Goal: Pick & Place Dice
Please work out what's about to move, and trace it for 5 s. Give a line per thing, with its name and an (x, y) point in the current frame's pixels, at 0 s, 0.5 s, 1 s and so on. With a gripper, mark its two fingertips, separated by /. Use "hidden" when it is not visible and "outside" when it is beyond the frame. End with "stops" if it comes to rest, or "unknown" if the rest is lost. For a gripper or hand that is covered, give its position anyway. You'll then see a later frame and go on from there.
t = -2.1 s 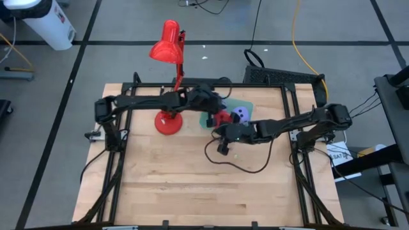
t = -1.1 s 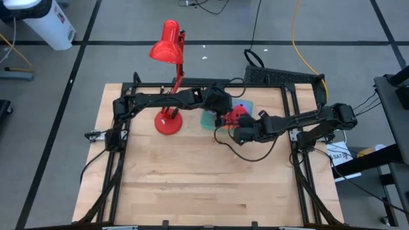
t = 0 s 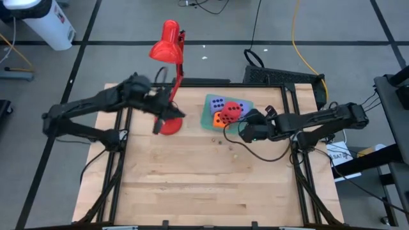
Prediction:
robot's left gripper: (184, 115)/(184, 115) (164, 126)/(164, 126) (162, 121)/(162, 121) (150, 117)/(150, 117) (146, 118)/(146, 118) (158, 121)/(158, 121) (159, 118)/(159, 119) stops
robot's right gripper: (247, 117)/(249, 115) (231, 129)/(232, 126) (232, 132)/(232, 132) (240, 136)/(240, 136) (253, 128)/(253, 128) (246, 128)/(246, 128) (238, 141)/(240, 137) (232, 158)/(234, 151) (232, 161)/(236, 153) (231, 160)/(234, 154) (233, 158)/(234, 156)

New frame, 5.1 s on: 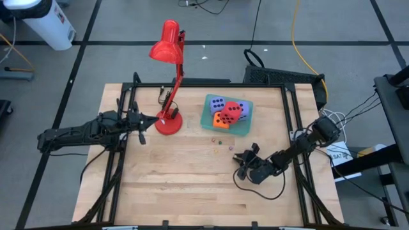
small white die: (235, 156) (238, 137) (239, 130) (240, 126) (240, 126) (240, 126) (240, 126) (240, 126) (240, 125) (240, 125) hidden
small pink die: (231, 148) (231, 148) (231, 148) (231, 148) (231, 148) (231, 148) (231, 148) (231, 147) (231, 146) (231, 141) (237, 127)
robot's right gripper: (233, 158)/(234, 157) (235, 139)/(236, 136) (239, 123)/(242, 120) (234, 128)/(241, 120) (234, 140)/(234, 139) (231, 151)/(232, 147) (228, 153)/(230, 145) (228, 151)/(231, 144) (229, 149)/(230, 146) (228, 146)/(228, 144) (239, 122)/(240, 120)

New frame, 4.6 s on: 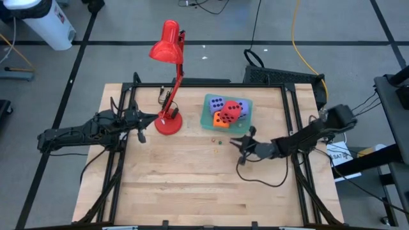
small pink die: (231, 140) (238, 123) (239, 126) (239, 128) (239, 128) (239, 128) (239, 128) (239, 128) (239, 128) hidden hidden
small yellow die: (216, 151) (216, 151) (216, 151) (216, 151) (216, 151) (216, 151) (216, 151) (216, 150) (218, 145) (233, 128) hidden
robot's right gripper: (229, 141)/(230, 140) (237, 123)/(238, 122) (236, 122)/(241, 117) (231, 135)/(234, 129) (224, 149)/(224, 148) (212, 157)/(213, 149) (213, 155)/(215, 148) (213, 153)/(215, 147) (212, 148)/(212, 147) (233, 127)/(234, 125) (237, 121)/(239, 120)

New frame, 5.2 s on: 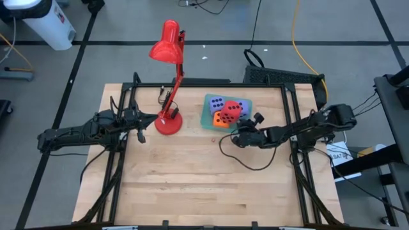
large red die: (231, 112) (231, 112) (231, 112) (236, 112) (239, 121) stops
small green die: (220, 142) (220, 142) (220, 142) (220, 142) (220, 142) (220, 142) (220, 142) (220, 142) (219, 143) (218, 137) (215, 126)
robot's right gripper: (236, 122)/(238, 120) (232, 125)/(238, 118) (233, 126)/(237, 121) (231, 134)/(232, 131) (227, 147)/(227, 146) (221, 148)/(221, 145) (219, 150)/(222, 142) (215, 147)/(219, 140) (216, 145)/(219, 140) (216, 145)/(217, 143) (214, 117)/(215, 116)

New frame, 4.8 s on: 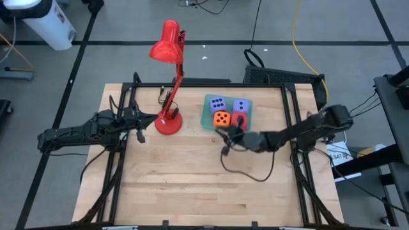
small green die: (217, 129) (213, 121) (210, 119) stops
small red die: (213, 140) (213, 140) (213, 140) (213, 140) (213, 140) (213, 140) (213, 140) (213, 140) (213, 140) (212, 134) (208, 117)
robot's right gripper: (215, 129)/(216, 127) (211, 112)/(212, 110) (208, 118)/(212, 110) (205, 125)/(207, 119) (218, 137)/(219, 137) (213, 147)/(213, 146) (210, 148)/(214, 140) (211, 144)/(215, 138) (209, 140)/(213, 135) (210, 140)/(211, 138) (209, 111)/(210, 109)

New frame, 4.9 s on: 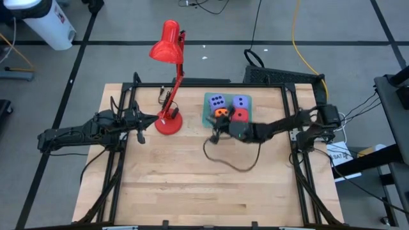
robot's left gripper: (159, 116)/(159, 118) (159, 116)/(159, 118) (159, 116)/(159, 117) (165, 118)/(165, 118) (191, 118)/(191, 118) (207, 114)/(207, 114) (212, 113)/(212, 113) (211, 114)/(211, 114) (186, 113)/(186, 113) (151, 107)/(151, 107) (146, 110)/(146, 110)
robot's right gripper: (207, 117)/(208, 116) (209, 112)/(214, 106) (208, 118)/(212, 109) (207, 118)/(211, 110) (205, 122)/(208, 111) (203, 123)/(206, 112) (204, 119)/(207, 108) (205, 120)/(208, 109) (218, 114)/(219, 108) (258, 110)/(258, 109) (270, 117)/(270, 117)

